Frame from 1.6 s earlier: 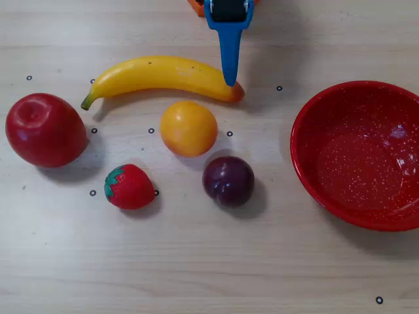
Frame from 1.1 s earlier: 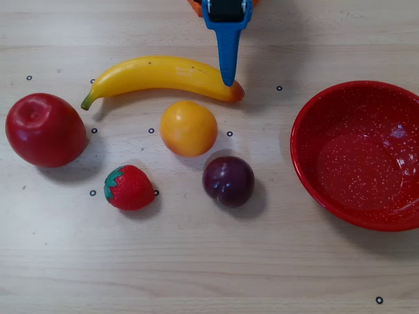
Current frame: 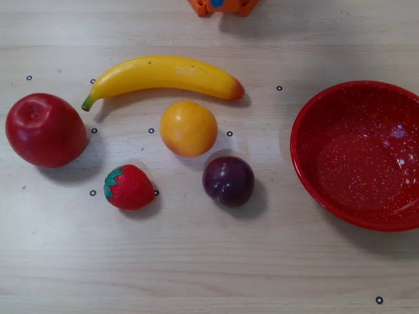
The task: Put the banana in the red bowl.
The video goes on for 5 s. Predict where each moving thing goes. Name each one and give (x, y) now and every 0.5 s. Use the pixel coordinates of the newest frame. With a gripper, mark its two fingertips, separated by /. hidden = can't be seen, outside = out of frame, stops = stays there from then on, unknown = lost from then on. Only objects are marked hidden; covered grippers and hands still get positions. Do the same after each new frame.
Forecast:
yellow banana: (164, 76) (164, 76) (164, 76) (164, 76) (164, 76) (164, 76) (164, 76) (164, 76) (164, 76) (164, 77) (166, 67)
blue gripper: (217, 6)/(217, 1) (188, 4)/(191, 0) (167, 19)/(173, 8) (158, 58)/(165, 28) (157, 82)/(164, 40) (156, 96)/(164, 48) (159, 104)/(167, 53) (165, 107)/(170, 56) (168, 105)/(171, 57) (171, 99)/(171, 58) (172, 88)/(171, 51)

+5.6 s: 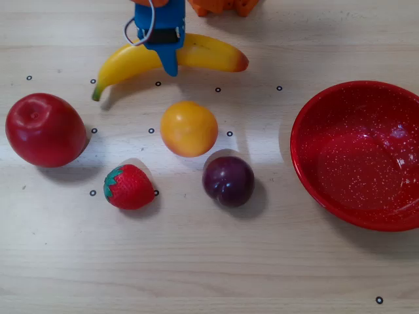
yellow banana: (169, 56) (179, 43) (207, 38) (305, 67) (365, 98) (368, 132) (370, 133) (373, 133) stops
blue gripper: (173, 75)/(170, 43) (186, 66)/(184, 29) (216, 64)/(210, 25) (316, 92)/(287, 57) (383, 117)/(334, 89) (400, 137)/(339, 122) (339, 122)/(299, 109) (278, 106)/(258, 97) (217, 91)/(218, 85) (219, 89)/(219, 83) (220, 86)/(220, 81)

